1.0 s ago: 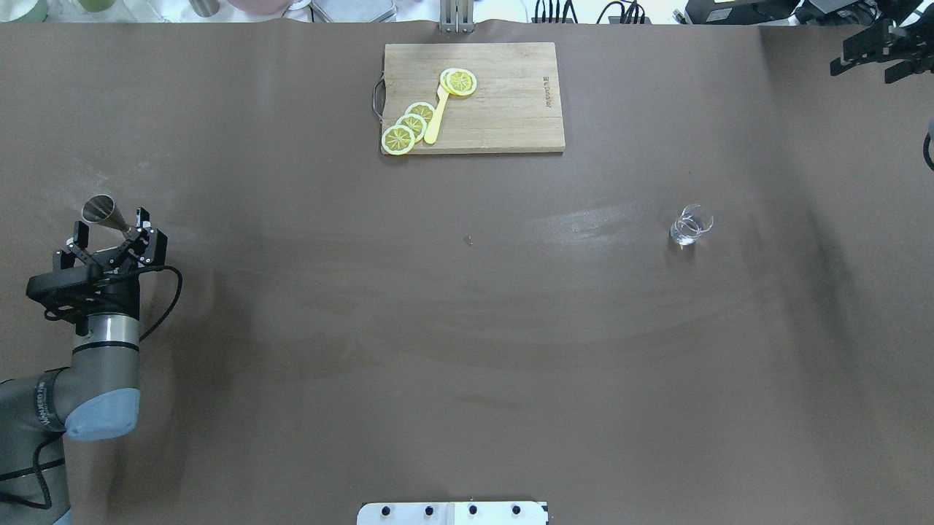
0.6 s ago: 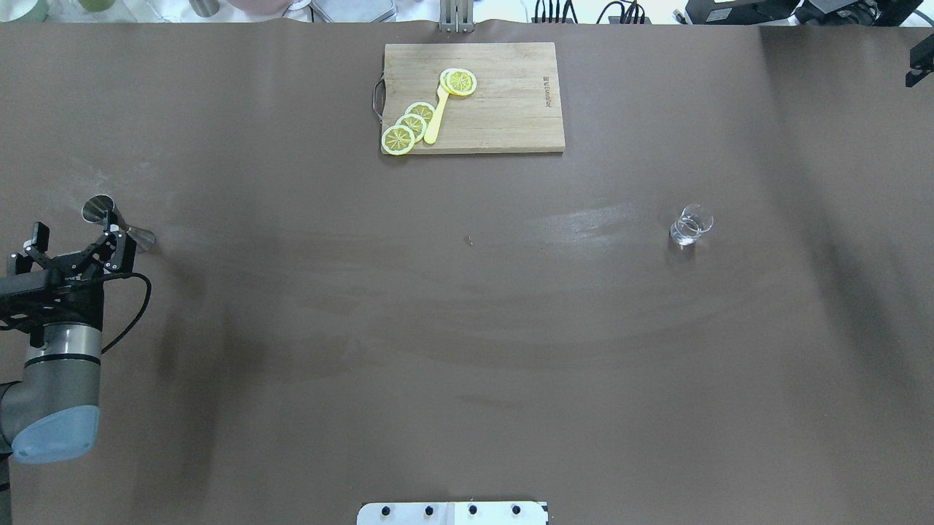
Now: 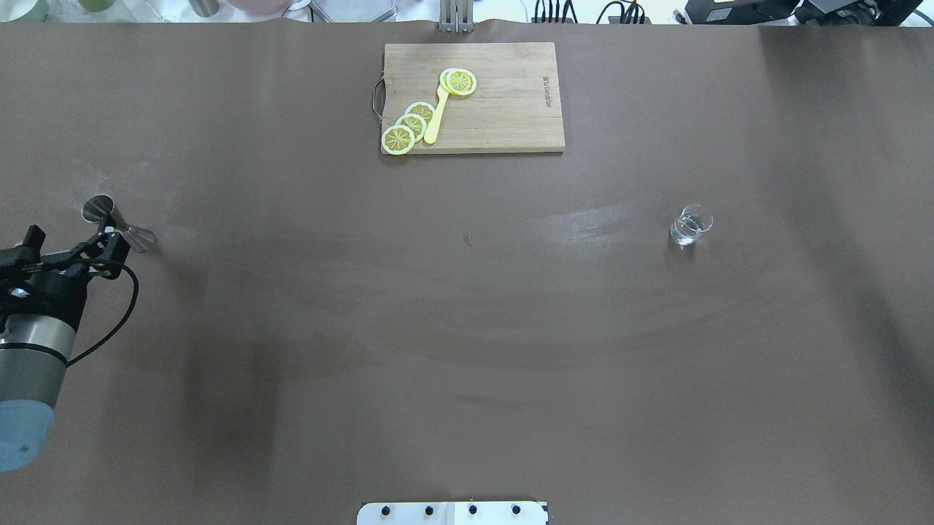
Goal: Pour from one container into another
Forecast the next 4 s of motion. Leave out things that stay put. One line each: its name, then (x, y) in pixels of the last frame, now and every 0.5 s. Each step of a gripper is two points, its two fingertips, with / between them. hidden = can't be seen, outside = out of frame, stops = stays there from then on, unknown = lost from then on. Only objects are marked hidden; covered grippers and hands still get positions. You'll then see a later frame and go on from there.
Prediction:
robot's left gripper: (41, 227)/(107, 216) (80, 192)/(150, 198) (51, 113)/(113, 126) outside outside outside outside outside outside

